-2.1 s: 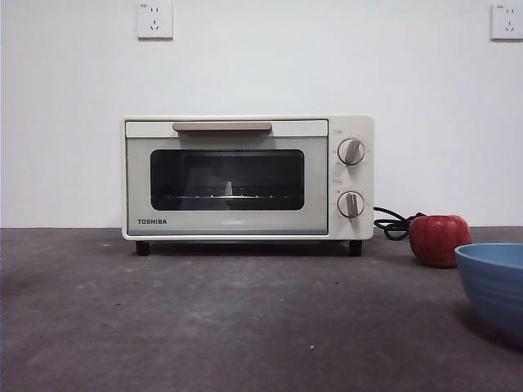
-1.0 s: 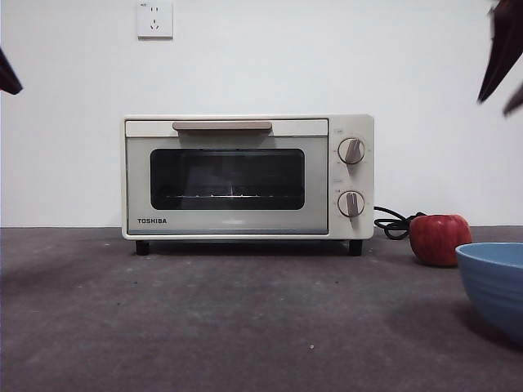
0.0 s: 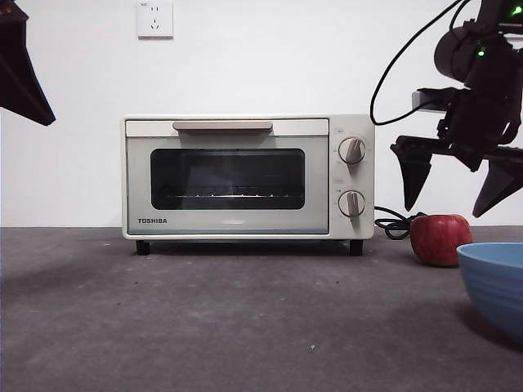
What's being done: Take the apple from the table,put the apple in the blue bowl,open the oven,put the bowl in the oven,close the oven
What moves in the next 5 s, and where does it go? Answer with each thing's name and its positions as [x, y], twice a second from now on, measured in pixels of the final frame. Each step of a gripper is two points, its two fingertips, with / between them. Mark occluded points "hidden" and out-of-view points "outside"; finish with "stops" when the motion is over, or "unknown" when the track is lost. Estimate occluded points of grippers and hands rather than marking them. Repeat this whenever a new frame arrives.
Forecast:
red apple: [440, 240] [442, 240] [450, 217] [475, 140] [521, 194] [521, 237] [521, 261] [521, 276] stops
left gripper: [47, 125]/[56, 119] [47, 125]/[55, 120] [46, 127]/[54, 121] [46, 126]/[54, 121] [47, 125]/[56, 119] [47, 125]/[56, 119] [56, 118]/[63, 112] [105, 86]/[111, 80] [172, 84]/[177, 80] [199, 122]/[204, 118] [203, 127]/[208, 123]
right gripper: [408, 211]/[475, 216] [408, 243]/[474, 243] [415, 218]/[480, 216] [434, 137]/[507, 138] [488, 181]/[521, 185] [488, 234]/[521, 235] [480, 255]/[521, 258] [470, 217]/[521, 222] outside outside outside

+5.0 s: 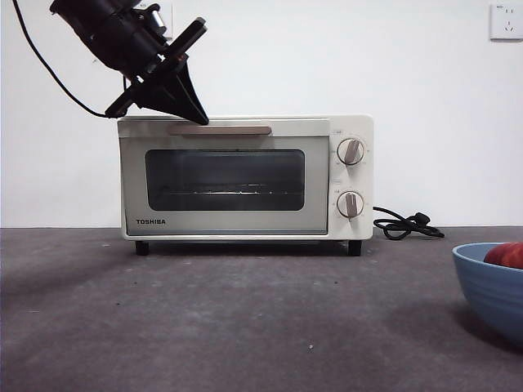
red apple: [521, 276] [521, 276] [521, 276] [521, 276] [521, 276] [521, 276] [521, 276] [521, 276] [516, 259] [454, 181] [330, 117]
blue bowl: [521, 292] [521, 292] [521, 292] [521, 292] [521, 292] [521, 292] [521, 292] [521, 292] [516, 276] [455, 200] [330, 131]
oven door with glass window: [225, 177] [221, 183] [219, 193] [216, 211] [214, 235] [214, 243] stops
left gripper: [203, 126]/[208, 122] [199, 150]/[204, 145] [182, 171]/[188, 166] [172, 206]/[179, 201] [182, 228]/[189, 223] [170, 188]/[179, 182] [101, 97]/[114, 91] [74, 67]/[88, 61] [71, 68]/[85, 62] [68, 66]/[83, 60] [78, 56]/[92, 51]
right gripper: outside outside outside outside outside outside outside outside [521, 268]/[521, 271] [488, 197]/[489, 199] [375, 133]/[380, 135]

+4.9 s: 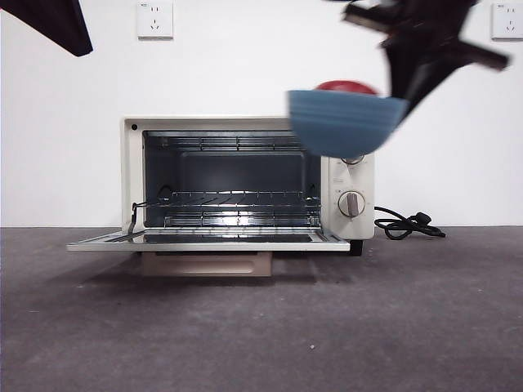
red apple: [346, 107] [289, 142] [274, 157] [276, 163] [273, 168] stops
blue bowl: [346, 122] [291, 154] [274, 166] [276, 171] [275, 177] stops
left gripper: [78, 56]/[92, 51] outside outside outside outside outside outside outside outside [4, 110]/[16, 105] [15, 216]/[24, 209]
right gripper: [392, 124]/[398, 126] [330, 157]/[335, 158] [312, 169]/[316, 170] [312, 173]/[316, 175] [306, 175]/[319, 179] [302, 174]/[324, 181] [306, 163]/[331, 170] [315, 116]/[341, 122] [327, 40]/[353, 46] outside outside

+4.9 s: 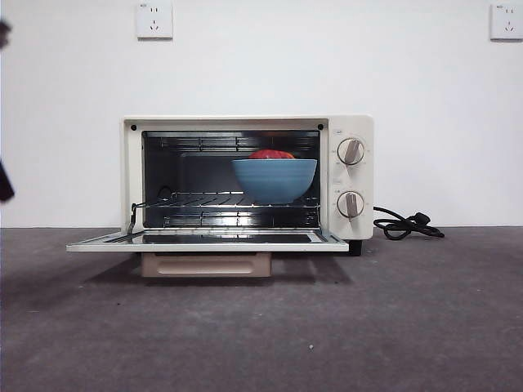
oven door with glass window: [214, 243] [214, 243] [214, 243] [214, 243] [214, 242] [214, 238] [218, 205] [223, 181] [226, 177] stops
left gripper: [5, 202]/[15, 194] [40, 253]/[48, 246] [54, 273]/[60, 268] [60, 276]/[65, 271] [68, 268]/[73, 264] [76, 259]/[81, 255] [98, 209]/[102, 205] [120, 155]/[124, 151] [130, 138]/[132, 134] [132, 99]/[135, 96] outside

